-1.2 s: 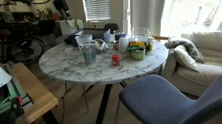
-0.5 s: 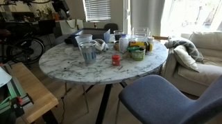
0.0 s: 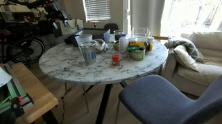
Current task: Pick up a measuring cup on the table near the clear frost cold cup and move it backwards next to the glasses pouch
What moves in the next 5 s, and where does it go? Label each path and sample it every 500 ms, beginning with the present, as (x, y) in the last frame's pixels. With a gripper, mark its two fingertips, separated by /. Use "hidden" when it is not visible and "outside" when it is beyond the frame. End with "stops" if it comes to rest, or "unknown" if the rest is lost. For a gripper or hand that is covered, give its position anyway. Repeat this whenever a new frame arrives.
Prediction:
small white measuring cup: (69, 51) (69, 51) (69, 51) (69, 51) (69, 51) (69, 51) (69, 51) (67, 49) (61, 46) (56, 39) (53, 35)
gripper: (66, 27)/(58, 29) (70, 34)/(60, 37) (71, 43)/(60, 45) (69, 45)/(58, 47) (68, 50)/(56, 52) (70, 53)/(60, 55) (71, 56)/(67, 56) (70, 55)/(69, 55) (61, 51)/(61, 51) (53, 43)/(52, 43) (51, 39)/(51, 39)

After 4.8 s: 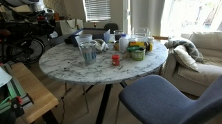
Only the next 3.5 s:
small white measuring cup: (53, 35) (53, 35) (53, 33) (58, 37) (62, 41) (63, 42) (64, 43) (65, 43)
gripper: (51, 39)/(51, 39) (51, 38)/(51, 38) (51, 37)/(50, 37) (56, 40)/(55, 40) (60, 44)/(60, 44) (63, 45)/(61, 45) (65, 38)/(59, 39) (62, 34)/(54, 36)

